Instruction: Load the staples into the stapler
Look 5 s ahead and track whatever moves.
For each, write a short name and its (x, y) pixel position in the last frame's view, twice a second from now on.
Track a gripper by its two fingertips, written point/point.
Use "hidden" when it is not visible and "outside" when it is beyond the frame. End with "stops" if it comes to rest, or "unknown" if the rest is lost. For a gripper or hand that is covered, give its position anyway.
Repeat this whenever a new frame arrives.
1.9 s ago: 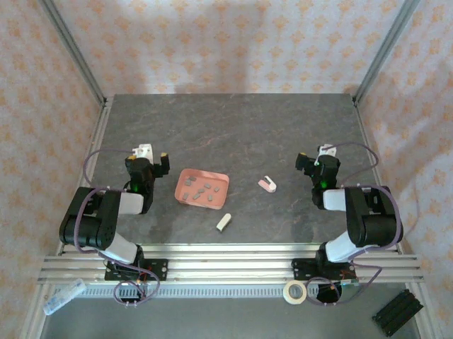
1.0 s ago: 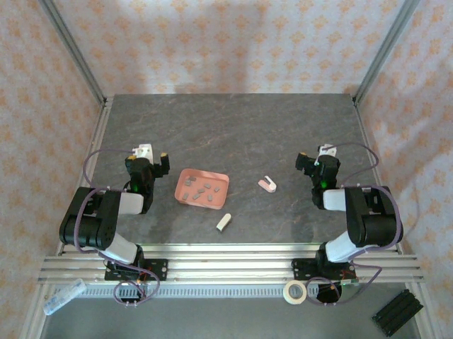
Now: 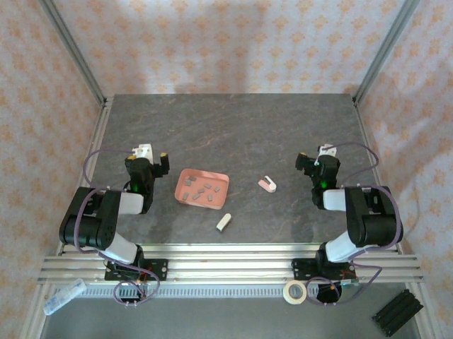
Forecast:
pink tray of staples: (202, 189) (202, 189) (202, 189) (202, 189) (202, 189) (202, 189) (203, 189) (214, 180) (230, 167) (239, 163) (240, 162)
robot's left gripper: (136, 156)/(161, 154) (137, 156)/(160, 154) (136, 137)/(157, 135) (166, 144)/(184, 143) (174, 178)/(189, 174) (177, 203)/(191, 197) (182, 204)/(195, 196) (194, 185)/(207, 178) (216, 163)/(227, 157) (226, 146)/(238, 141) (219, 159)/(230, 153)
robot's right gripper: (304, 155)/(328, 160) (304, 155)/(328, 160) (303, 140)/(329, 145) (273, 141)/(298, 138) (230, 158)/(251, 152) (210, 172)/(228, 167) (206, 178)/(222, 174) (216, 178)/(231, 177) (236, 160)/(250, 164) (249, 143)/(263, 148) (250, 155)/(264, 162)

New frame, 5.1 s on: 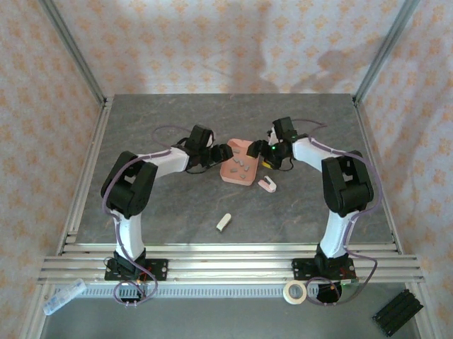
pink tray of staples: (240, 162) (241, 156) (242, 151) stops
cream mini stapler: (224, 222) (224, 222) (224, 222) (224, 222) (224, 222) (224, 222) (224, 222) (223, 221) (220, 214) (223, 202) (230, 201)
robot's left gripper: (220, 160)/(231, 155) (225, 158)/(236, 152) (221, 150)/(233, 146) (213, 165)/(228, 168) (217, 198)/(231, 204) (222, 214)/(234, 221) (226, 213)/(233, 217) (226, 214)/(231, 217) (223, 205)/(227, 208) (223, 196)/(225, 198) (232, 195)/(234, 199)
robot's right gripper: (249, 155)/(262, 163) (244, 144)/(256, 151) (250, 139)/(264, 146) (266, 157)/(281, 161) (273, 171)/(287, 176) (271, 173)/(285, 178) (272, 174)/(285, 178) (272, 174)/(285, 179) (268, 178)/(281, 182) (259, 182)/(270, 184) (253, 184)/(263, 185)

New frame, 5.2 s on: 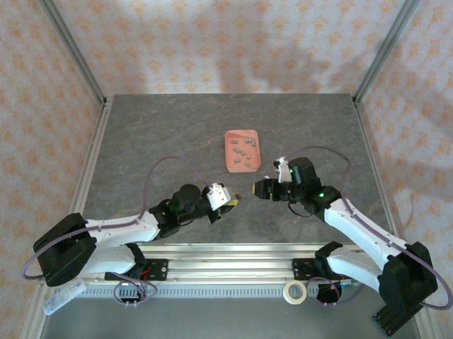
robot's left gripper: (235, 196)/(237, 200) (237, 197)/(238, 200) (238, 198)/(240, 202) (239, 198)/(240, 202) (239, 198)/(240, 202) (237, 200)/(239, 204) (237, 197)/(239, 201) (236, 194)/(238, 197) (236, 192)/(237, 196) (239, 195)/(240, 199) (245, 198)/(246, 202)
robot's right gripper: (254, 188)/(265, 188) (255, 196)/(264, 195) (250, 204)/(259, 203) (247, 205)/(255, 203) (243, 201)/(251, 200) (246, 200)/(255, 201) (247, 201)/(257, 201) (246, 201)/(256, 201) (256, 188)/(270, 183) (251, 204)/(260, 188) (241, 212)/(242, 194)

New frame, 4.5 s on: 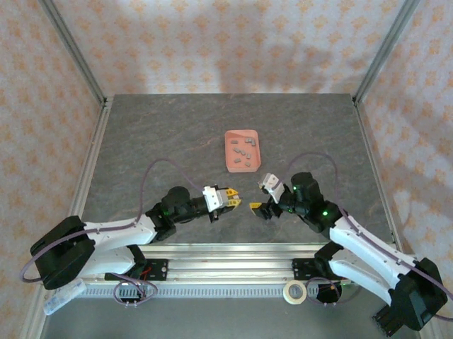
cream mini stapler: (234, 197) (241, 198) (243, 198) (249, 197) (264, 191) (282, 184) (285, 183) (285, 183) (285, 183) (285, 183) hidden
pink and white mini stapler: (268, 184) (268, 184) (268, 184) hidden hidden (268, 184) (268, 184) (268, 184) (268, 184) (266, 184) (257, 184)
robot's left gripper: (239, 195)/(240, 199) (245, 198)/(245, 202) (247, 197)/(248, 201) (235, 176)/(246, 204) (211, 167)/(232, 186) (202, 167)/(225, 182) stops
robot's right gripper: (251, 204)/(260, 188) (241, 212)/(242, 194) (240, 209)/(240, 199) (244, 203)/(246, 198) (265, 184)/(270, 182) (282, 171)/(287, 172) (283, 172)/(288, 173) (279, 172)/(292, 173) (261, 179)/(280, 172) (260, 186)/(273, 180) (261, 181)/(268, 179)

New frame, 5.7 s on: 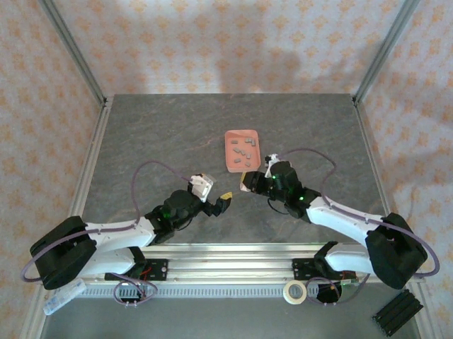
pink and white mini stapler: (245, 183) (241, 182) (236, 180) (234, 180) (232, 180) (231, 181) (230, 185) (232, 196) (233, 208) hidden hidden
robot's left gripper: (211, 178)/(230, 192) (213, 176)/(231, 191) (214, 177)/(232, 190) (219, 178)/(235, 192) (224, 178)/(237, 189) (228, 178)/(238, 187) (234, 185)/(237, 188) (231, 197)/(234, 201) (232, 210)/(234, 214) (230, 215)/(232, 218) (227, 209)/(235, 222)
robot's right gripper: (244, 177)/(248, 178) (237, 175)/(240, 176) (236, 174)/(239, 175) (234, 174)/(237, 175) (233, 176)/(236, 177) (231, 177)/(234, 178) (233, 180)/(238, 182) (247, 182)/(259, 186) (257, 182)/(271, 186) stops

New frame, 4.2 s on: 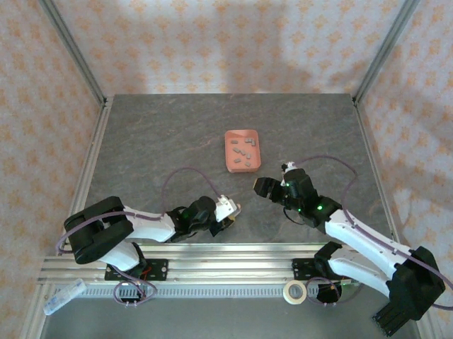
pink and white mini stapler: (233, 212) hidden hidden (231, 215) (231, 215) (231, 215) (229, 210) (228, 202) (233, 203) stops
robot's left gripper: (231, 213)/(233, 217) (230, 214)/(233, 219) (232, 201)/(242, 214) (231, 200)/(243, 209) (232, 203)/(241, 211) (234, 204)/(240, 209) (233, 200)/(236, 202) (229, 197)/(231, 200) (236, 200)/(238, 203) stops
robot's right gripper: (257, 183)/(271, 188) (257, 183)/(271, 188) (256, 183)/(270, 188) (266, 180)/(279, 188) (265, 181)/(278, 188) (265, 181)/(278, 188) (265, 181)/(278, 188) (262, 183)/(276, 188) (253, 191)/(265, 192) (241, 199)/(251, 199) (242, 201)/(252, 203)

